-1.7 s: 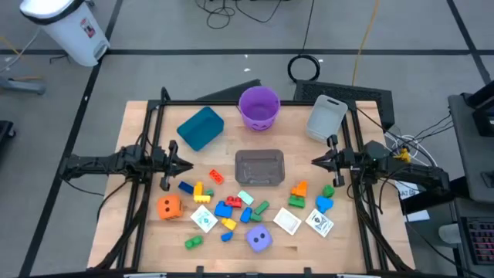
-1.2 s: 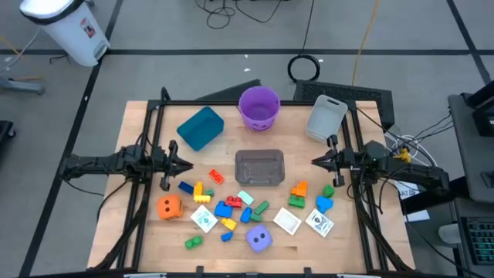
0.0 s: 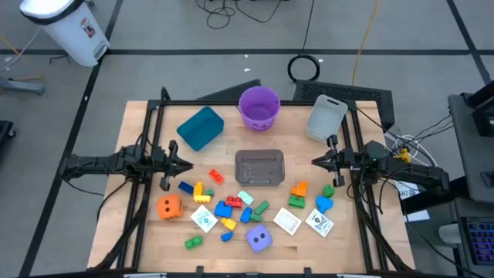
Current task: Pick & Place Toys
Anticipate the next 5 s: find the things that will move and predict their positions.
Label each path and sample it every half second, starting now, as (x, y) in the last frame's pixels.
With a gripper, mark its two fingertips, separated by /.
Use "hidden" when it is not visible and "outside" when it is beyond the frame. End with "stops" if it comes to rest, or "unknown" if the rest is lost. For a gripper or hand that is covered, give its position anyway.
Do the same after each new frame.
robot's right gripper: (309, 165)/(309, 165) (309, 165)/(309, 165) (309, 165)/(309, 165) (312, 162)/(312, 162) (315, 160)/(315, 160) (327, 175)/(327, 175) (321, 195)/(321, 195) (295, 207)/(293, 195) (329, 188)/(338, 178) (329, 190)/(338, 182) (324, 194)/(332, 185)

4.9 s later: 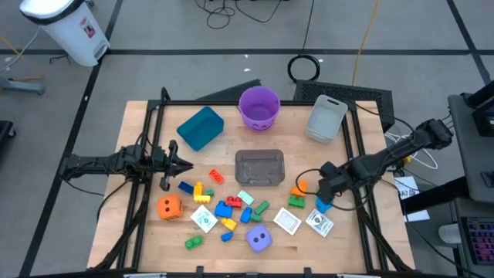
small green block: hidden hidden hidden hidden hidden (300, 151) hidden hidden hidden (323, 120) (323, 120)
robot's right gripper: (325, 193)/(335, 185) (323, 195)/(324, 183) (314, 180)/(316, 169) (315, 181)/(317, 171) (311, 178)/(313, 172) (297, 147)/(301, 141) (322, 112)/(328, 110) (320, 114)/(330, 112) (296, 135)/(300, 127) (301, 215)/(289, 201) (300, 210)/(303, 193)

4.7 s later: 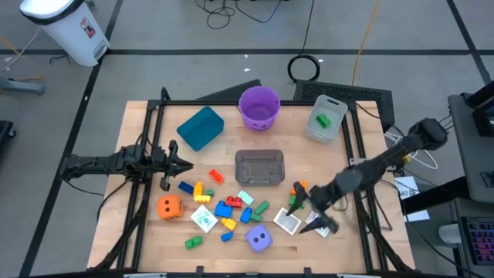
light blue block: hidden (319, 196) hidden hidden (316, 190) (311, 160) (307, 130) (318, 114) (320, 119) (319, 124) (318, 127)
robot's right gripper: (296, 231)/(285, 216) (314, 199)/(320, 184) (318, 202)/(325, 189) (317, 202)/(322, 191) (315, 200)/(319, 190) (302, 179)/(307, 170) (298, 133)/(306, 126) (316, 114)/(327, 109) (318, 123)/(328, 119) (317, 124)/(329, 119) (309, 126)/(321, 120)

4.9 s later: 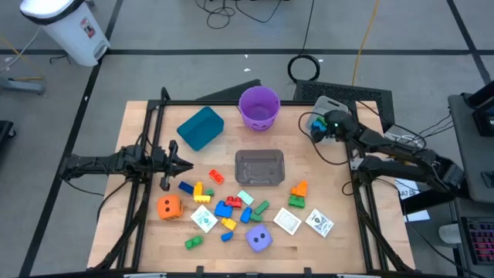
orange block: (299, 188) (299, 188) (299, 188) (299, 188) (297, 185) (294, 181) hidden hidden (295, 173) (302, 156) (312, 135)
robot's right gripper: (312, 125)/(325, 119) (293, 149)/(297, 137) (287, 187)/(289, 170) (305, 192)/(304, 177) (298, 194)/(296, 180) (294, 190)/(293, 177) (293, 186)/(294, 174) (295, 185)/(297, 175) (295, 179)/(296, 174) (296, 164)/(298, 159) (301, 140)/(305, 136)

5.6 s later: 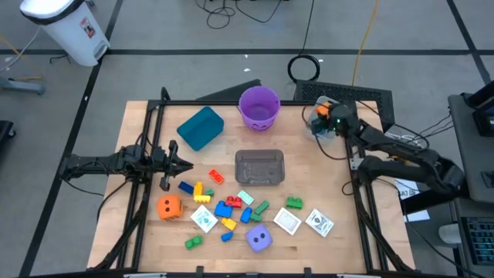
wide green block: (294, 203) (294, 203) (294, 203) (294, 203) (294, 203) (294, 203) (294, 203) (296, 198) (297, 174) (297, 144) (328, 117)
robot's right gripper: (320, 113)/(325, 112) (321, 112)/(328, 111) (309, 115)/(319, 110) (288, 166)/(290, 154) (289, 205)/(291, 191) (294, 206)/(295, 193) (293, 203)/(294, 193) (297, 200)/(299, 193) (302, 176)/(305, 169) (292, 145)/(297, 140) (326, 117)/(332, 116)

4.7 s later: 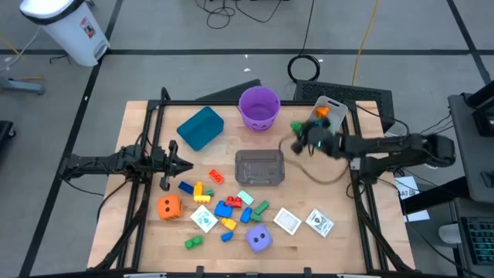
wide green block: (297, 127) (329, 118) (332, 121) stops
white playing card box: (320, 222) (320, 222) (320, 222) (320, 222) (320, 222) (320, 223) (321, 220) (318, 199) (326, 201) stops
robot's right gripper: (296, 125)/(302, 121) (330, 120)/(337, 118) (315, 120)/(325, 117) (277, 152)/(276, 139) (283, 202)/(279, 186) (298, 218)/(300, 205) (318, 233)/(324, 223) (309, 211)/(315, 200) (293, 220)/(292, 206) (290, 217)/(289, 203) (287, 205)/(287, 192)

